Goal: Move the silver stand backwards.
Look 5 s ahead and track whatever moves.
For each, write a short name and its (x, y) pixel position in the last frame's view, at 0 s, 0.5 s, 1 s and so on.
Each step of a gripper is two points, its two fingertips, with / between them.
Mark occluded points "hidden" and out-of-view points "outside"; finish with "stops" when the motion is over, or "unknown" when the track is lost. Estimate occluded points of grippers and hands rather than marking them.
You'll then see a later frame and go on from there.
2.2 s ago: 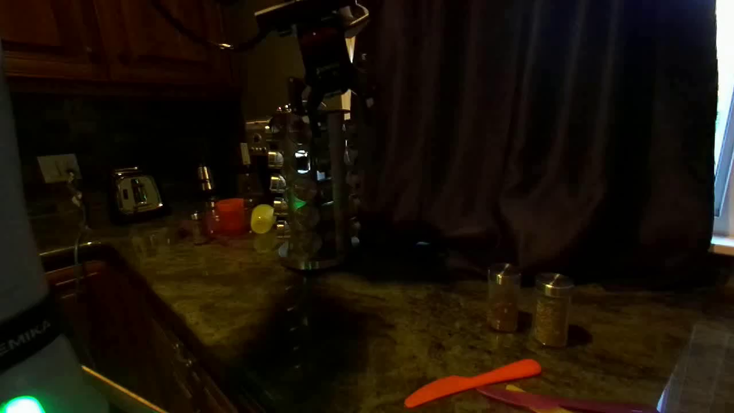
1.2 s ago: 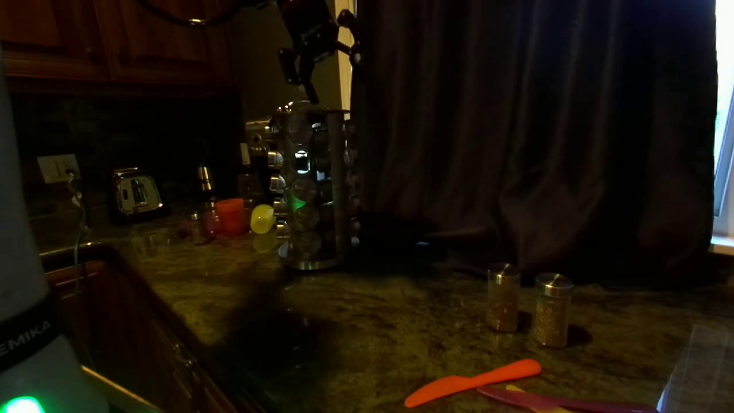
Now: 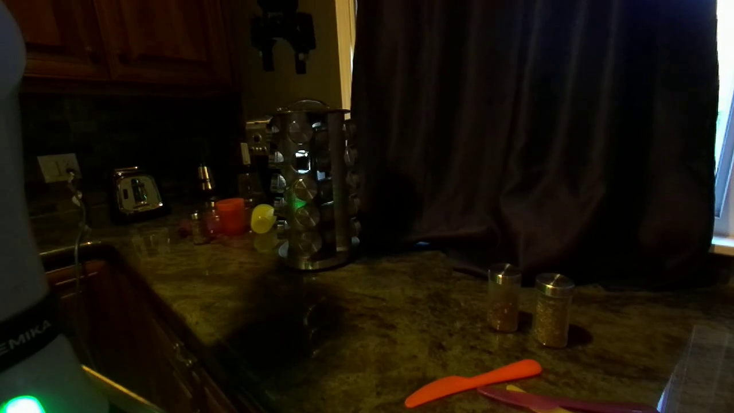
gripper: (302, 74)/(272, 72) (325, 83)/(294, 65) (313, 99)/(285, 71) (312, 96)/(286, 67) (309, 95)/(291, 60) (319, 102)/(304, 67) (316, 108)/(302, 74) (307, 108)/(295, 74) (299, 107)/(289, 80) (299, 108)/(296, 100) (297, 108)/(295, 103)

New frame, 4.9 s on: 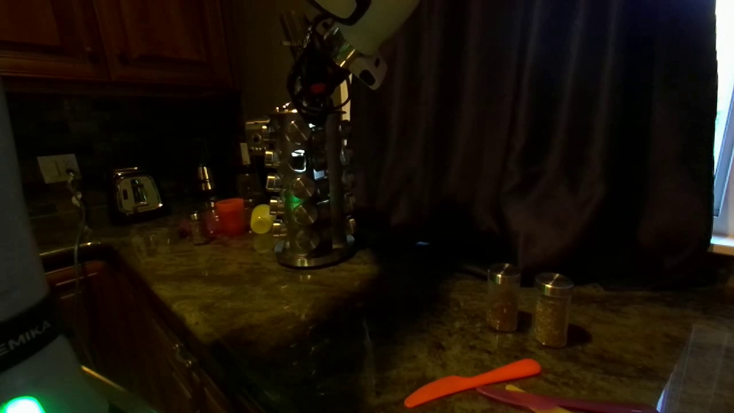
silver spice rack stand: (310, 185) (300, 184) (294, 183) (298, 180) (300, 178) (306, 175) (320, 173) (318, 173) stops
gripper: (298, 108)/(297, 103) (288, 108)/(286, 104) (280, 110)/(278, 105) (290, 110)/(288, 106) (290, 111)/(288, 108) (296, 112)/(295, 108) (312, 112)/(311, 108) (311, 112)/(309, 109) (305, 113)/(303, 110) stops

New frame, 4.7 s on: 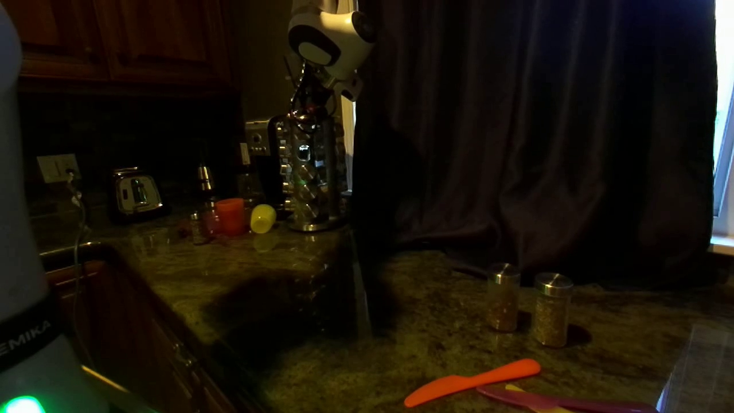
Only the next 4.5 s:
gripper: (305, 113)/(304, 110) (304, 113)/(299, 103) (306, 113)/(295, 89) (310, 113)/(297, 89) (310, 114)/(298, 91) (312, 113)/(305, 89) (317, 112)/(314, 89) (314, 109)/(303, 89) (302, 100)/(277, 87) (298, 96)/(268, 87)

